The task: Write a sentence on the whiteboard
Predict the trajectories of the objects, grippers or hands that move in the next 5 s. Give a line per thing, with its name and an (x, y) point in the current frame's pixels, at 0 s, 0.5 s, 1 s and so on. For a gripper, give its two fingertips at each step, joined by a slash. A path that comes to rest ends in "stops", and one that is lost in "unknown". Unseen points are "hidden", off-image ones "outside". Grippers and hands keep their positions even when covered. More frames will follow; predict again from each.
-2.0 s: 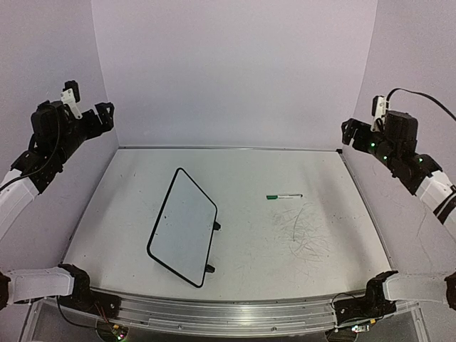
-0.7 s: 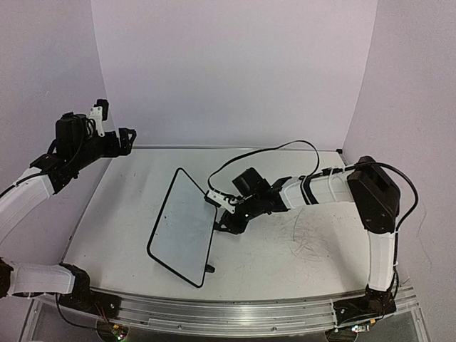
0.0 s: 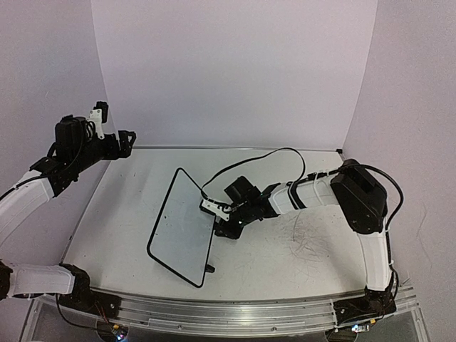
black-framed whiteboard: (185, 228) (183, 228) (180, 224) (202, 209) (218, 200) (221, 208) stops
right gripper: (214, 229)/(216, 224) (212, 228)/(214, 224) (212, 227)/(214, 223) (230, 229)/(233, 227) (243, 233)/(249, 232) (247, 242)/(253, 241) (260, 232)/(269, 230) (289, 198)/(296, 195) (289, 165)/(295, 160) (294, 196)/(292, 188) (294, 199)/(293, 191)

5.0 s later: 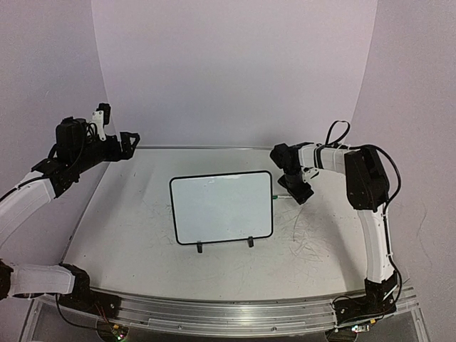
white marker pen: (286, 197) (286, 197) (287, 198) (290, 202) (296, 195) (304, 173) (276, 166) (266, 171) (269, 168) (269, 167) (257, 177)
green marker cap: (272, 197) (272, 197) (273, 197) (278, 204) (289, 204) (303, 189) (276, 187) (265, 193) (266, 190) (262, 188) (244, 194)
left gripper: (139, 136)/(136, 135) (139, 136)/(136, 135) (139, 136)/(136, 135) (139, 136)/(136, 135) (150, 138)/(148, 136) (175, 141)/(174, 139) (251, 168)/(250, 164) (271, 187)/(269, 182) (272, 187)/(269, 183) (269, 193)/(266, 189) (251, 199)/(248, 195)
right gripper: (294, 199)/(293, 192) (294, 199)/(293, 194) (296, 200)/(295, 196) (300, 202)/(299, 198) (303, 185)/(302, 182) (302, 149)/(305, 147) (273, 139)/(276, 136) (265, 143)/(268, 140) (270, 141)/(273, 138) (273, 145)/(276, 141) (264, 163)/(267, 157)

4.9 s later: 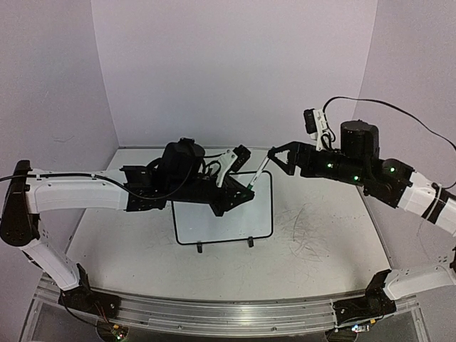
white marker pen: (259, 172) (251, 190) (250, 199) (247, 202) (260, 192) (309, 154) (347, 137) (345, 138) (343, 141) stops
green marker cap: (247, 190) (236, 205) (231, 213) (228, 214) (219, 214) (197, 207) hidden hidden hidden (132, 224) hidden
left gripper: (254, 195)/(251, 192) (242, 210)/(239, 206) (237, 217)/(233, 213) (234, 218)/(230, 214) (225, 218)/(221, 214) (184, 198)/(180, 194) (130, 164)/(126, 162) (136, 203)/(132, 202) (136, 222)/(131, 221) (140, 218)/(131, 216) (160, 224)/(149, 222)
right gripper: (269, 155)/(274, 149) (251, 185)/(251, 180) (245, 198)/(243, 195) (244, 205)/(242, 201) (258, 195)/(257, 192) (308, 156)/(309, 152) (344, 138)/(347, 136) (342, 139)/(345, 136) (340, 142)/(343, 139) stops

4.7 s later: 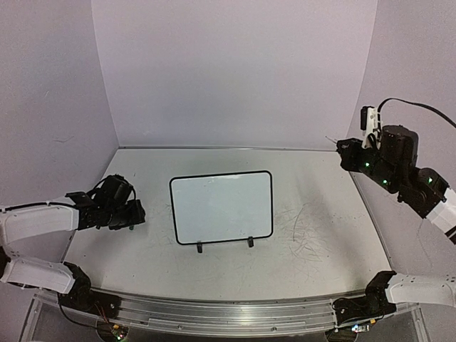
black-framed whiteboard: (222, 208) (222, 208) (222, 208) (227, 204) (242, 205) (248, 207) stops
white marker pen: (338, 143) (340, 141) (342, 140) (343, 138) (343, 139) (340, 140) (341, 144) (344, 147) (337, 145) (303, 152) (257, 172)
left gripper: (142, 214)/(131, 212) (169, 228)/(159, 227) (196, 242)/(186, 242) (208, 246)/(202, 246) (220, 244)/(214, 243) (228, 246)/(220, 245) (235, 244)/(225, 241) (224, 217)/(215, 212) (189, 169)/(182, 164) (166, 144)/(164, 142) (187, 164)/(185, 161)
right gripper: (336, 145)/(339, 142) (338, 142)/(341, 140) (339, 140)/(342, 138) (341, 140)/(343, 137) (340, 140)/(343, 137) (337, 141)/(340, 139) (339, 145)/(342, 142) (342, 148)/(344, 145) (334, 147)/(337, 144) (301, 154)/(304, 150) (255, 173)/(257, 170)

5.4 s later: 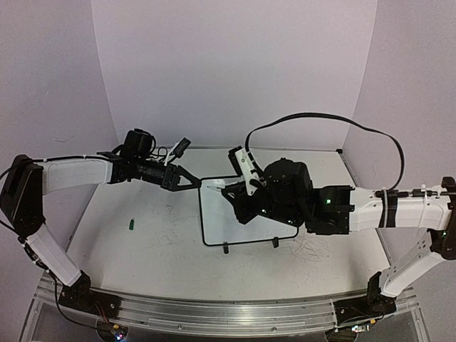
white marker pen: (224, 191) (225, 196) (227, 187) (223, 196) (221, 195) (220, 196) (219, 193) (219, 193) (218, 194) (218, 196) (217, 198)
right gripper: (222, 192)/(224, 189) (220, 197)/(222, 193) (224, 188)/(226, 185) (217, 196)/(220, 193) (215, 195)/(217, 192) (215, 196)/(217, 192) (214, 193)/(217, 190) (214, 193)/(217, 190) (213, 194)/(216, 191) stops

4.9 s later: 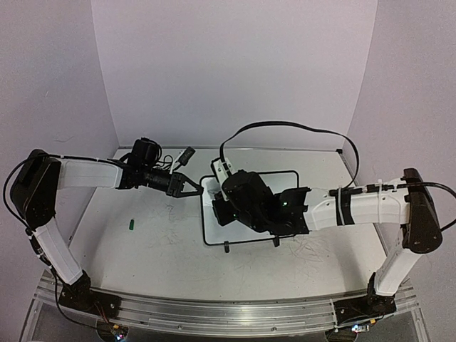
white marker pen: (217, 198) (217, 198) (217, 203) (219, 203) (221, 200) (223, 197) (222, 197) (220, 200) (218, 203) (221, 204) (225, 207)
right gripper: (213, 197)/(216, 194) (213, 197)/(216, 194) (213, 203)/(216, 200) (214, 204)/(217, 200) (216, 201)/(219, 197) (218, 198)/(221, 195) (218, 197)/(221, 194) (215, 200)/(218, 197) (214, 203)/(217, 200) (217, 204)/(219, 201) (221, 207)/(224, 203)

